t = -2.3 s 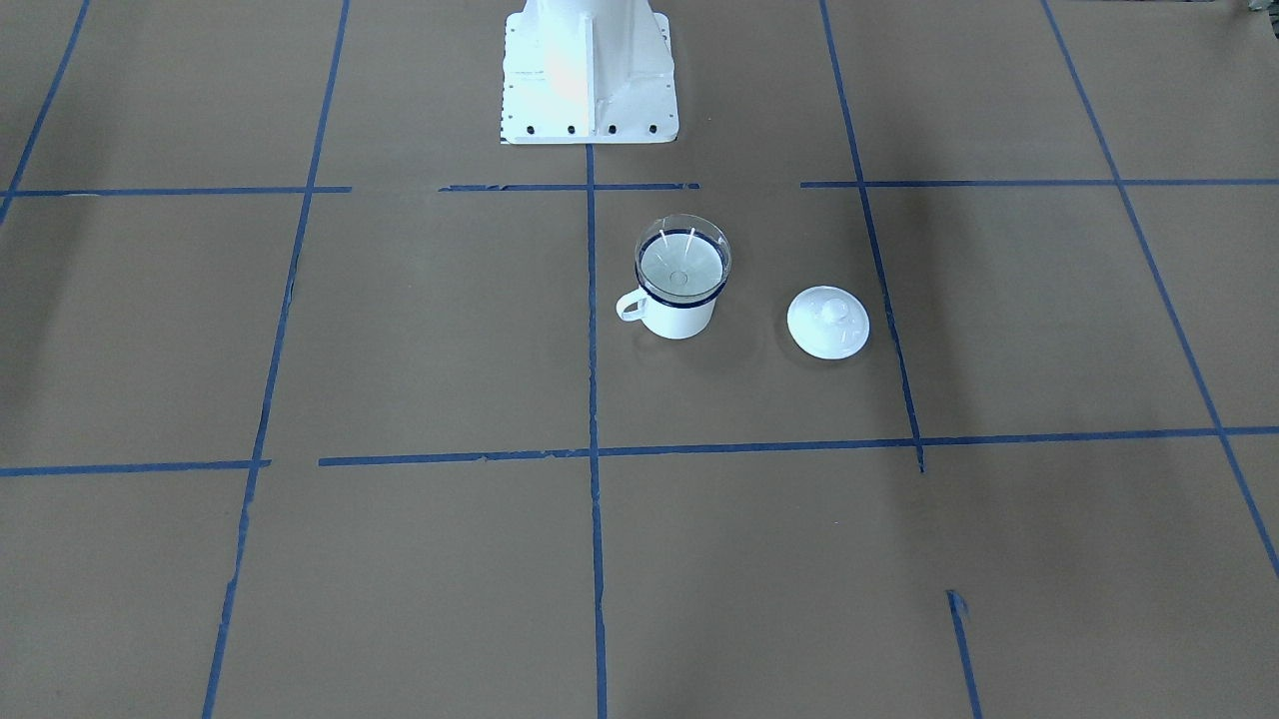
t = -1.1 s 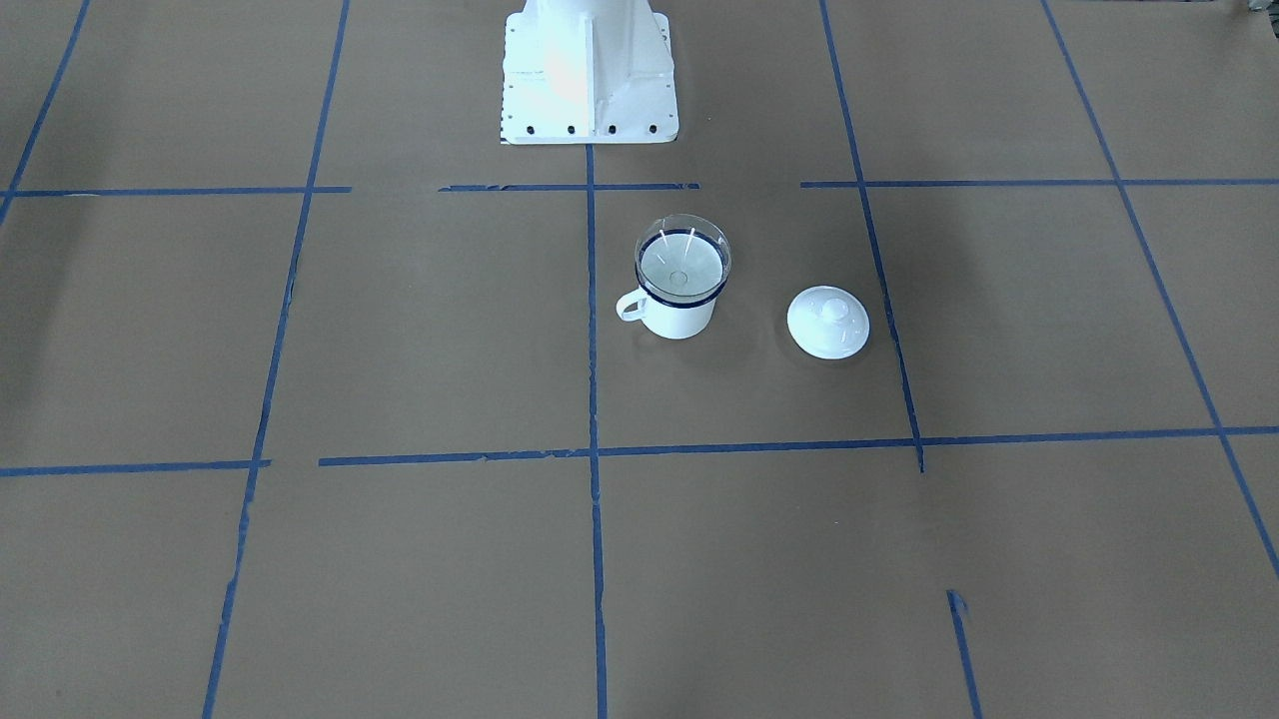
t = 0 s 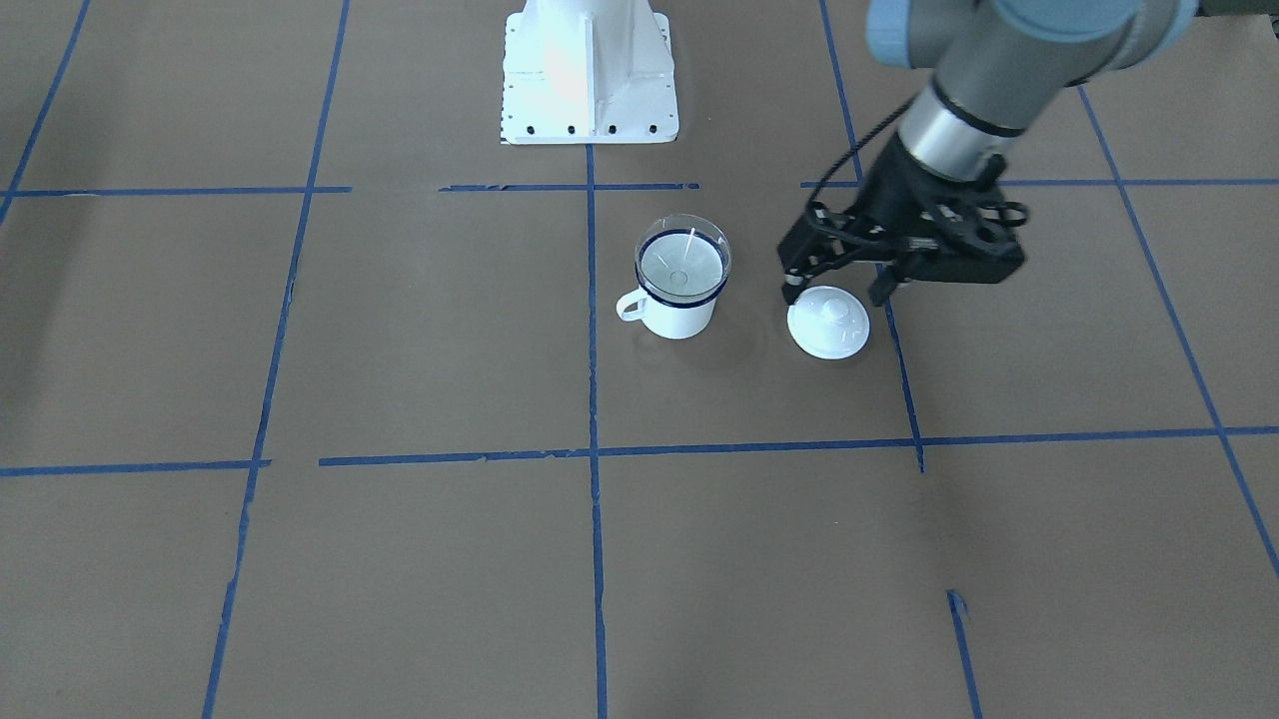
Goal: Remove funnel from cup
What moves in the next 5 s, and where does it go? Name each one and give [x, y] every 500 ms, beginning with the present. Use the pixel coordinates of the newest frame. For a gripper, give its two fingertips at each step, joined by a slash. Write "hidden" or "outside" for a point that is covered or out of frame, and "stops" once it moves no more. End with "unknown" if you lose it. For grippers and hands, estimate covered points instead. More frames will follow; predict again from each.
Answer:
clear funnel: [683, 262] [683, 262] [683, 262] [683, 262] [683, 262] [686, 253] [690, 236] [694, 218] [715, 247] [769, 367] [822, 488]
robot's left gripper: [880, 304]/[801, 300] [716, 256]/[643, 272] [688, 259]/[619, 277] [679, 263]/[610, 280] [671, 271]/[616, 283] [643, 277]/[636, 278] [645, 258]/[642, 258] [651, 195]/[648, 196] [653, 249]/[650, 250] [702, 363]/[701, 364] [827, 552]/[828, 554]

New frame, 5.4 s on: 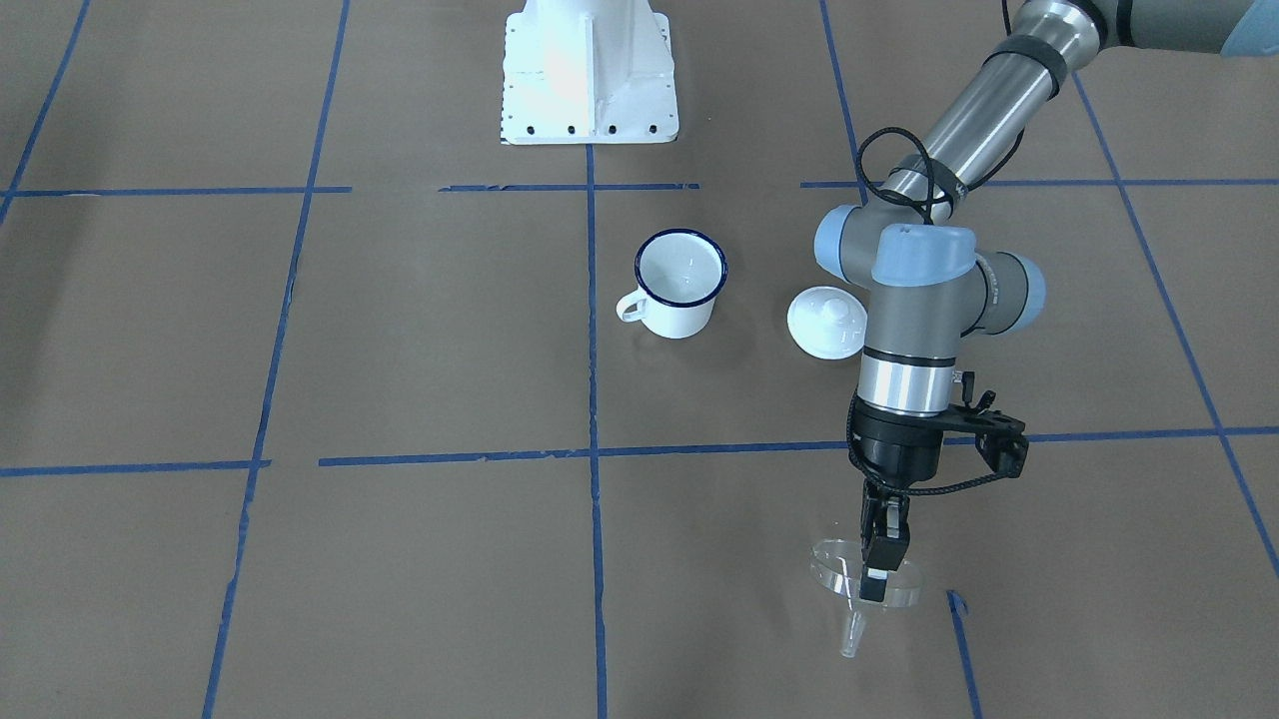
robot's left gripper: [873, 594]/[873, 595] [871, 594]/[871, 595] [864, 575]/[859, 594] [864, 493]/[822, 516] [870, 372]/[793, 378] [898, 315]/[820, 317] [899, 303]/[827, 306] [874, 323]/[807, 324] [862, 316]/[796, 315] [869, 313]/[804, 313] [874, 312]/[809, 312]

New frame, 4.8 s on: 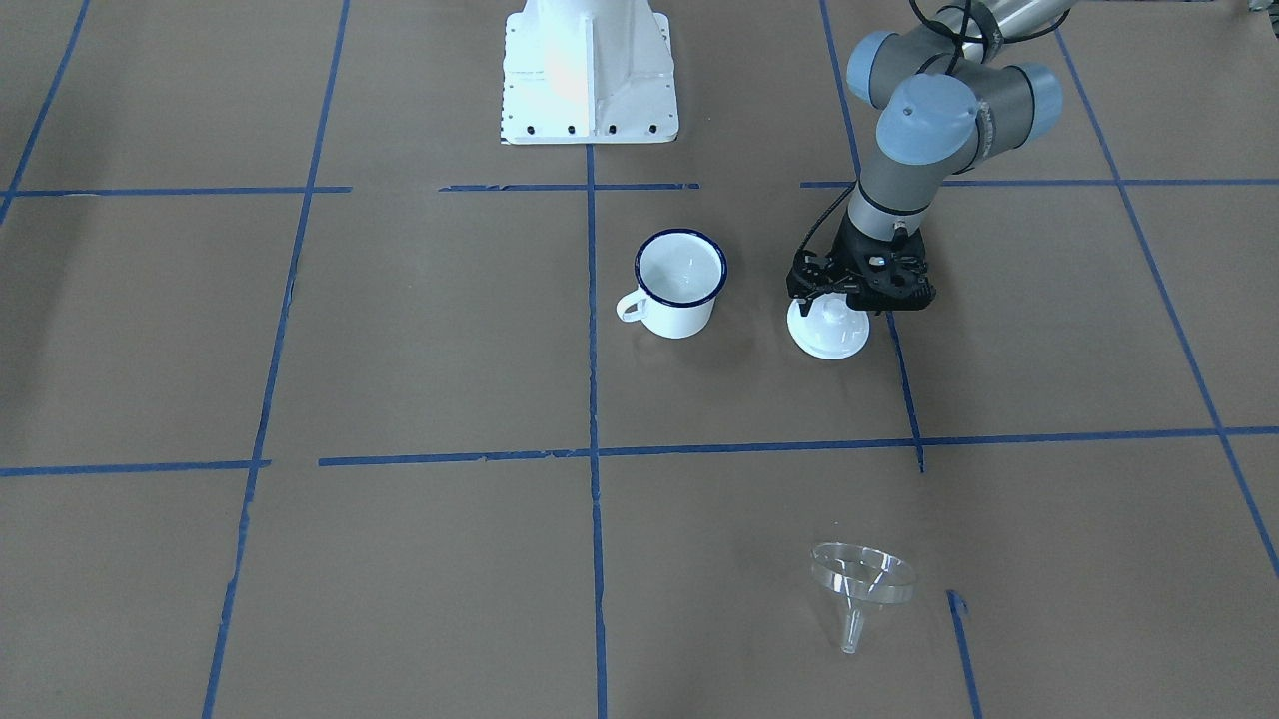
white round lid: [827, 322] [827, 320] [826, 318] [825, 316] [795, 272] [754, 256] [712, 251] [678, 248] stops
robot's left gripper: [874, 312]/[809, 313] [871, 312]/[809, 313] [853, 316]/[822, 316] [849, 308]/[823, 308] [828, 268]/[801, 268] [739, 217]/[711, 221] [703, 230]/[676, 237] [697, 238]/[670, 245] stops

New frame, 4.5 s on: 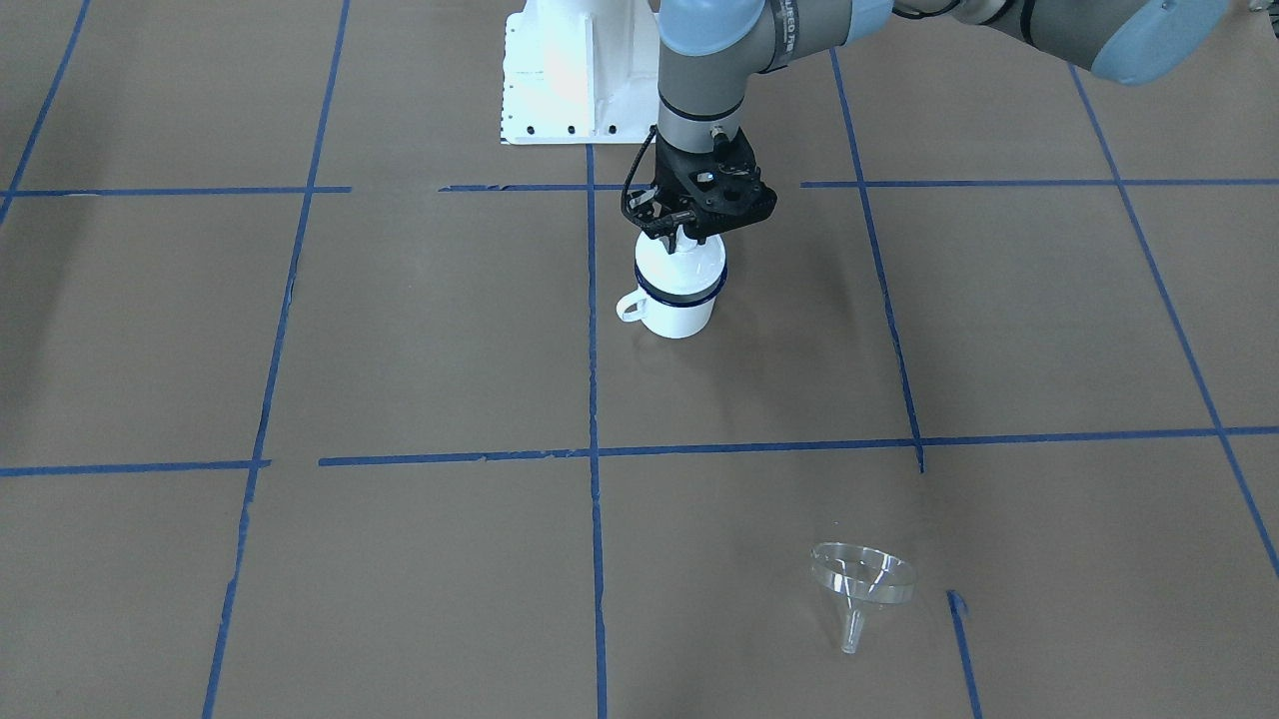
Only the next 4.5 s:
robot's left gripper: [700, 243]/[674, 251] [699, 245]/[673, 252] [700, 246]/[674, 253] [705, 250]/[676, 259] [732, 238]/[662, 256] [858, 248]/[776, 249] [1175, 279]/[1080, 270] outside outside outside

